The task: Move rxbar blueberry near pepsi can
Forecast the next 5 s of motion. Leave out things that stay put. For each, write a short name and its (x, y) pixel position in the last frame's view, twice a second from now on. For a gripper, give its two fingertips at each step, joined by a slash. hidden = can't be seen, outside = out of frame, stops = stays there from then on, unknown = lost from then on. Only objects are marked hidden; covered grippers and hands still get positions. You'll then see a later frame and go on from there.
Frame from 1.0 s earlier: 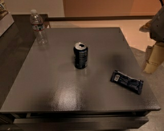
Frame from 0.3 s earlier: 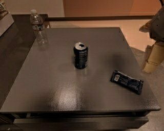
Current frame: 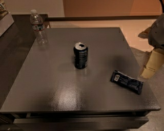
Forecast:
dark blue snack bar: (127, 82) (127, 82) (127, 82) (127, 82) (127, 82) (127, 82) (127, 82) (127, 82) (126, 81) (120, 74) (112, 68)
robot gripper: (142, 79)/(139, 36) (134, 89)/(137, 46) (128, 94)/(134, 53) (124, 97)/(132, 58) (122, 96)/(130, 63) (122, 93)/(128, 68) (121, 89)/(126, 72) (123, 84)/(124, 75) (122, 83)/(124, 74) (116, 76)/(118, 67) (108, 70)/(110, 61)

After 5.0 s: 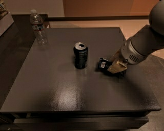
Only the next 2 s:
dark blue snack bar: (112, 68) (105, 65) (98, 64) (94, 66) (92, 69)
dark blue pepsi can: (81, 56) (81, 56) (79, 55) (75, 55) (72, 55)
robot gripper: (108, 70)/(110, 61) (101, 68)/(102, 59) (95, 67)/(97, 58) (91, 69)/(92, 59) (89, 73)/(90, 61)

